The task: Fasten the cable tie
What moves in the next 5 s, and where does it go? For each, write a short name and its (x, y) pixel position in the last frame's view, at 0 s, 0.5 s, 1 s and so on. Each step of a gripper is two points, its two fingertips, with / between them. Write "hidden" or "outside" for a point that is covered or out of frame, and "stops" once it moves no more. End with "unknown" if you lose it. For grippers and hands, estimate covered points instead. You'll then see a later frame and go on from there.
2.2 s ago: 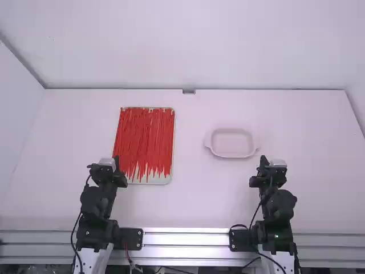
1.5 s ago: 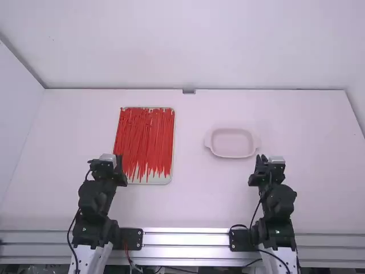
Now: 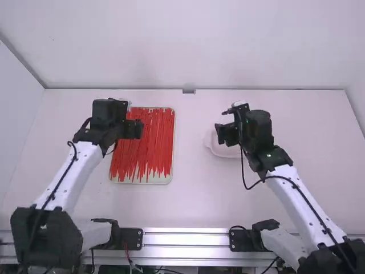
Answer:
robot's left gripper: (122, 124)/(143, 125) (126, 108)/(148, 107) (138, 96)/(158, 96) (150, 101)/(167, 101) (155, 105)/(163, 105) (158, 108)/(162, 108) stops
robot's right gripper: (215, 125)/(238, 118) (208, 127)/(232, 122) (203, 131)/(226, 125) (204, 135)/(227, 129) stops

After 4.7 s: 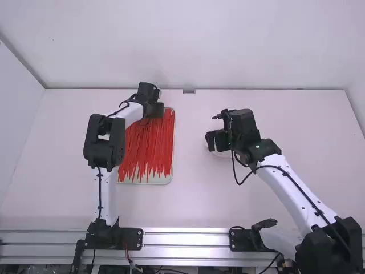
red cable tie: (151, 143) (151, 143) (151, 143) (151, 143) (151, 143) (151, 143) (151, 143) (147, 139) (146, 141) (158, 143) (168, 142)
robot's left gripper: (159, 111)/(161, 111) (159, 110)/(161, 110) (161, 110)/(163, 110) (160, 110)/(162, 110) (159, 110)/(161, 110) (160, 111)/(161, 111) (160, 111)/(161, 111) (155, 92)/(155, 92) (146, 99)/(146, 99) (156, 105)/(156, 105) (173, 103)/(173, 103)
robot's right gripper: (206, 136)/(229, 130) (206, 136)/(229, 130) (206, 136)/(229, 130) (206, 136)/(229, 130) (205, 135)/(228, 129) (205, 135)/(228, 129) (205, 135)/(228, 129) (204, 132)/(227, 126) (189, 131)/(210, 122) (171, 140)/(190, 128) (169, 140)/(185, 129)

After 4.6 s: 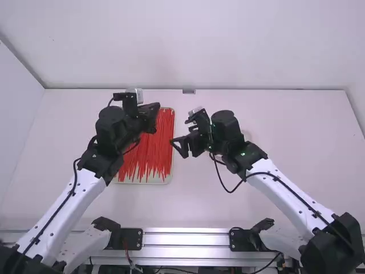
red cable tie: (161, 143) (170, 142) (180, 140) (186, 136) (192, 126) (189, 118) (187, 116) (186, 114) (187, 112) (182, 105) (173, 93)
robot's left gripper: (158, 104)/(159, 104) (173, 102)/(174, 103) (175, 100)/(175, 100) (173, 99)/(178, 99) (151, 83)/(161, 89) (174, 88)/(177, 105) (186, 93)/(184, 104) (185, 94)/(184, 100) (185, 94)/(185, 94) (183, 86)/(183, 86) (162, 65)/(162, 65)
robot's right gripper: (170, 141)/(188, 129) (170, 139)/(184, 129) (175, 133)/(180, 130) (180, 130)/(180, 130) (187, 121)/(187, 121) (185, 114)/(185, 114) (181, 116)/(181, 116) (181, 115)/(181, 115) (181, 115)/(181, 115) (182, 126)/(189, 99) (185, 135)/(190, 106)

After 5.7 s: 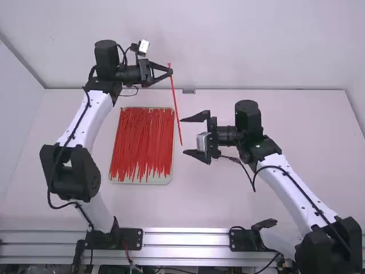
red cable tie: (176, 104) (178, 116) (182, 119) (181, 118) (181, 118) (182, 119) (183, 119) (184, 118) (183, 115) (183, 112) (184, 108)
robot's left gripper: (172, 71)/(172, 71) (179, 80)/(179, 80) (183, 81)/(183, 81) (183, 81)/(183, 81) (183, 81)/(183, 81) (185, 82)/(185, 82) stops
robot's right gripper: (184, 151)/(181, 122) (184, 149)/(179, 124) (182, 145)/(180, 134) (181, 146)/(180, 141) (181, 144)/(181, 144) (181, 144)/(180, 142) (182, 141)/(182, 141) (181, 141)/(181, 141) (181, 141)/(181, 141) (181, 140)/(181, 140) (182, 136)/(182, 136)

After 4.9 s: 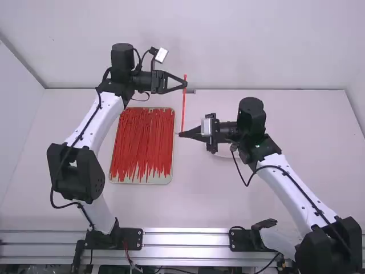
red cable tie: (183, 109) (186, 105) (188, 100) stops
robot's left gripper: (186, 83)/(186, 83) (186, 83)/(186, 83) (186, 81)/(186, 81) (187, 87)/(187, 87) (192, 89)/(192, 89) stops
robot's right gripper: (180, 135)/(180, 135) (187, 114)/(187, 114) (190, 107)/(190, 107) (187, 111)/(187, 111) (186, 113)/(186, 113) (187, 111)/(187, 111) stops

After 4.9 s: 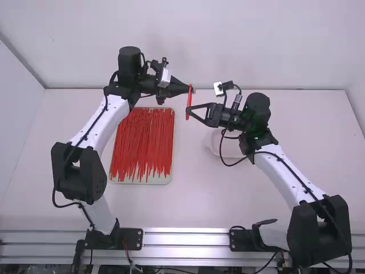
red cable tie: (189, 102) (189, 102) (189, 102) (189, 102) (190, 102) (192, 103) (193, 103) (194, 104) (195, 104) (194, 105) (197, 110)
robot's left gripper: (193, 89)/(193, 89) (193, 89)/(193, 89) (193, 90)/(193, 90) (193, 93)/(193, 93) (194, 94)/(194, 94) (194, 96)/(194, 96) (196, 97)/(196, 97) (197, 98)/(197, 98) (197, 99)/(197, 99) (196, 100)/(196, 100) (201, 104)/(201, 104)
robot's right gripper: (187, 110)/(187, 110) (187, 109)/(187, 109) (187, 109)/(187, 109) (188, 106)/(188, 106) (190, 104)/(190, 104) (192, 103)/(192, 103) (193, 102)/(193, 102) (197, 99)/(197, 99) (200, 95)/(201, 96) stops

